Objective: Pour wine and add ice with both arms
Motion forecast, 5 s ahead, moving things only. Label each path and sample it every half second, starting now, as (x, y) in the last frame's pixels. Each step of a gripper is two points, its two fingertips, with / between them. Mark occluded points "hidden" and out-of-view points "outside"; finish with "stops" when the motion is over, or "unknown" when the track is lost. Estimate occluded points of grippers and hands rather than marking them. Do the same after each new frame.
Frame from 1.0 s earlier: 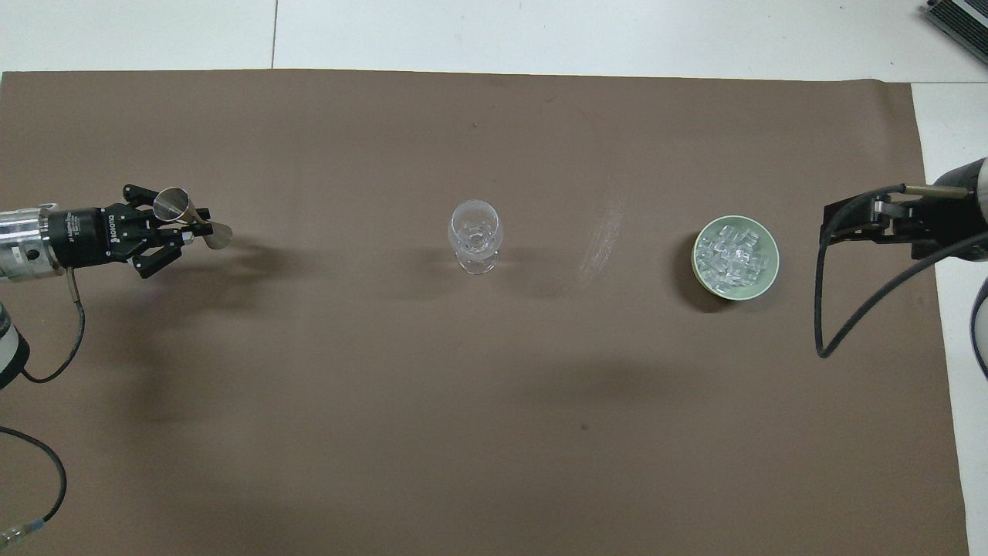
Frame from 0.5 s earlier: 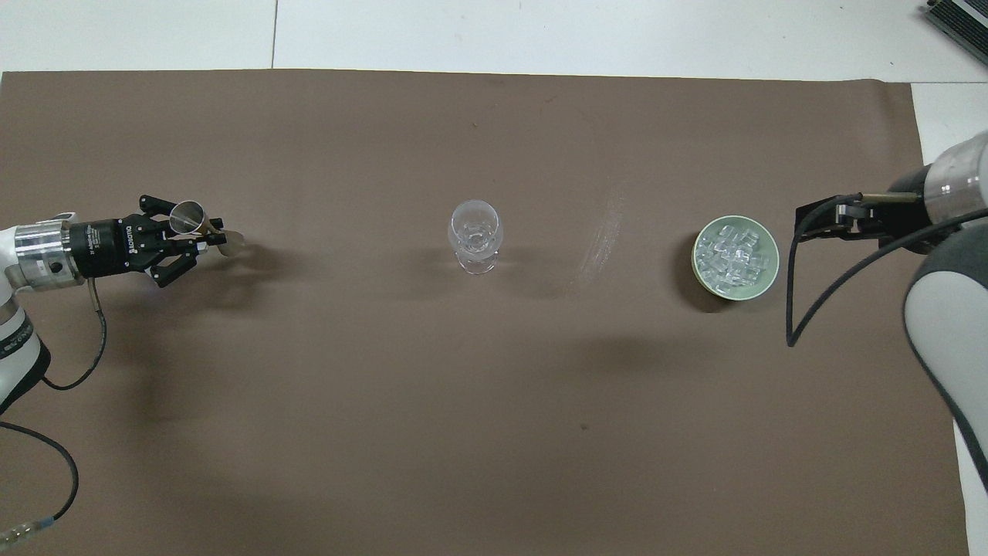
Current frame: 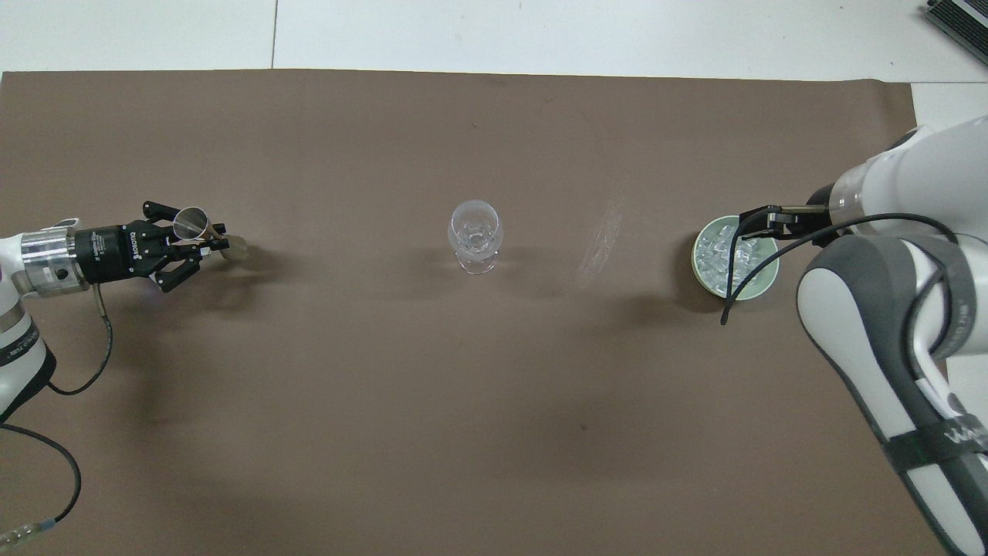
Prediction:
clear ice cube: (730, 252) (730, 252) (730, 252) (730, 252) (730, 250) (755, 244) (800, 246) (825, 240) (810, 230) (717, 221) (608, 215)
robot's left gripper: (223, 226)/(226, 238) (227, 230)/(230, 242) (234, 231)/(237, 243) (236, 234)/(239, 246) (234, 229)/(240, 253) (228, 221)/(238, 261) (215, 220)/(223, 275) (194, 228)/(195, 285) (162, 216)/(155, 274) (139, 213)/(117, 266) (147, 208)/(102, 246)
robot's right gripper: (820, 234)/(754, 229) (787, 239)/(728, 234) (775, 242)/(720, 238) (754, 245)/(728, 244) (748, 245)/(733, 244) (773, 230)/(756, 229) (814, 237)/(794, 235) (841, 231)/(819, 228) (831, 220)/(808, 218) (729, 211)/(707, 206) (619, 203)/(601, 194)

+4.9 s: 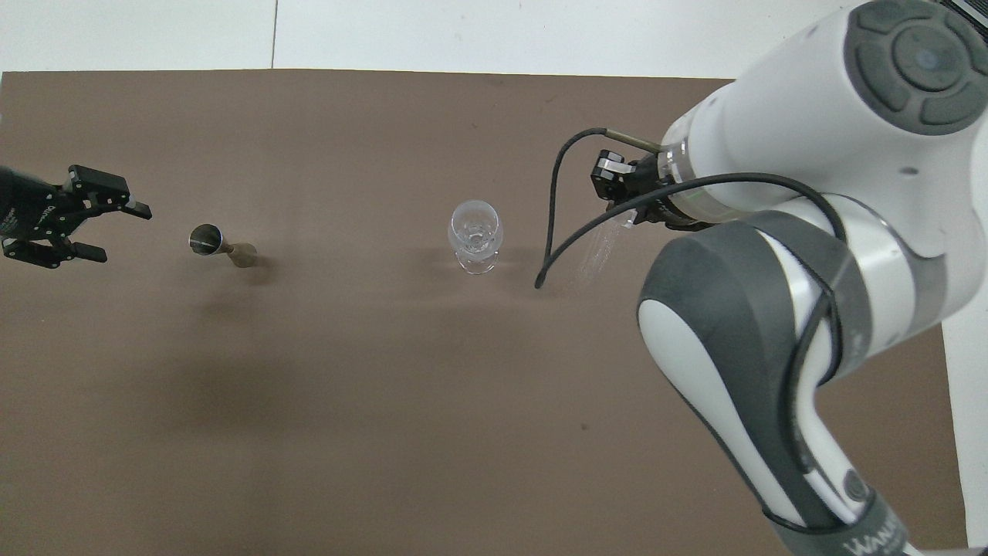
clear ice cube: (625, 218) (546, 207) (480, 204) (466, 216) (462, 227) (460, 231) (459, 235) hidden (477, 242) stops
robot's left gripper: (146, 211)/(105, 252) (149, 208)/(92, 229) (133, 208)/(62, 217) (121, 256)/(37, 258) (95, 274)/(12, 269) (99, 270)/(16, 266) (111, 272)/(28, 271) (111, 272)/(29, 272) (111, 272)/(29, 272) (110, 273)/(27, 272) (104, 273)/(21, 272)
robot's right gripper: (643, 210)/(623, 201) (562, 184)/(546, 172) (509, 192)/(493, 181) (498, 204)/(482, 194) (497, 219)/(481, 211) (496, 220)/(480, 211) (496, 224)/(472, 212) (497, 222)/(474, 210) (556, 220)/(512, 197) (747, 231)/(673, 200) (877, 261)/(790, 238)

